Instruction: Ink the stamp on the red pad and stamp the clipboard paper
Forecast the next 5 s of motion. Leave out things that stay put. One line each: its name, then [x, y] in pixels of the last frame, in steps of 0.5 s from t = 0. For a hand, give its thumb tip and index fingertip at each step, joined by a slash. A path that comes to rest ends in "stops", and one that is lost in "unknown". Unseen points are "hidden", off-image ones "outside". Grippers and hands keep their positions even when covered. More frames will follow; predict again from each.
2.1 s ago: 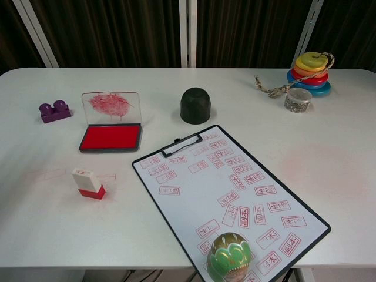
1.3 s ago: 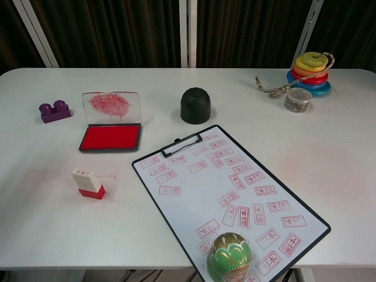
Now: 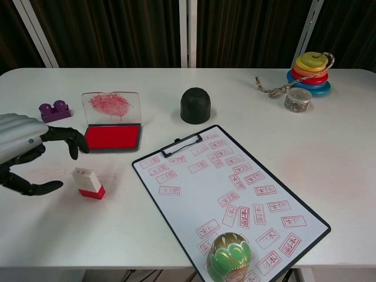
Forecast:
white and red stamp: [89, 184] [89, 184] [89, 184] [88, 183] [93, 159] [100, 119] [110, 121] [112, 127] [112, 123] [120, 124] [154, 176]
five-fingered robot hand: [62, 183]/[75, 158] [81, 183]/[90, 166] [79, 186]/[84, 170] [83, 183]/[81, 171] [89, 159]/[86, 146] [96, 119]/[92, 106] [108, 119]/[105, 109] [112, 128]/[108, 117] [111, 125]/[108, 113] [118, 125]/[114, 111] [153, 179]/[150, 163]

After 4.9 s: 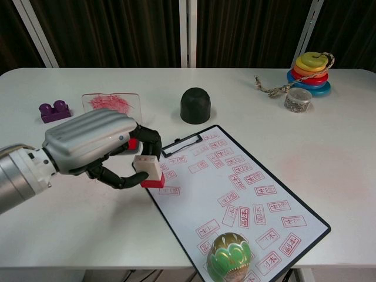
white and red stamp: [149, 172] [175, 192] [175, 191] [175, 192] [175, 192] [173, 187] [134, 151] [94, 157] [89, 160] [89, 162] [89, 164]
five-fingered robot hand: [147, 175]/[145, 159] [173, 196]/[170, 179] [174, 194]/[171, 178] [175, 197]/[172, 180] [174, 197]/[172, 180] [172, 193]/[170, 175] [133, 156]/[131, 138] [92, 162]/[90, 146] [87, 164]/[85, 149] [88, 167]/[84, 151] [86, 168]/[86, 152]

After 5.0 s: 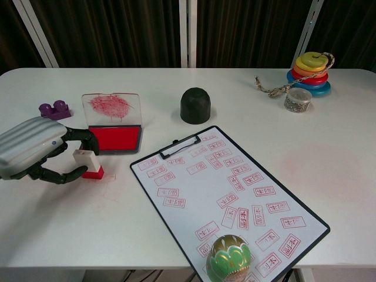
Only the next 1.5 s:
five-fingered robot hand: [86, 168]/[86, 152] [76, 163]/[80, 144] [37, 148]/[46, 119] outside

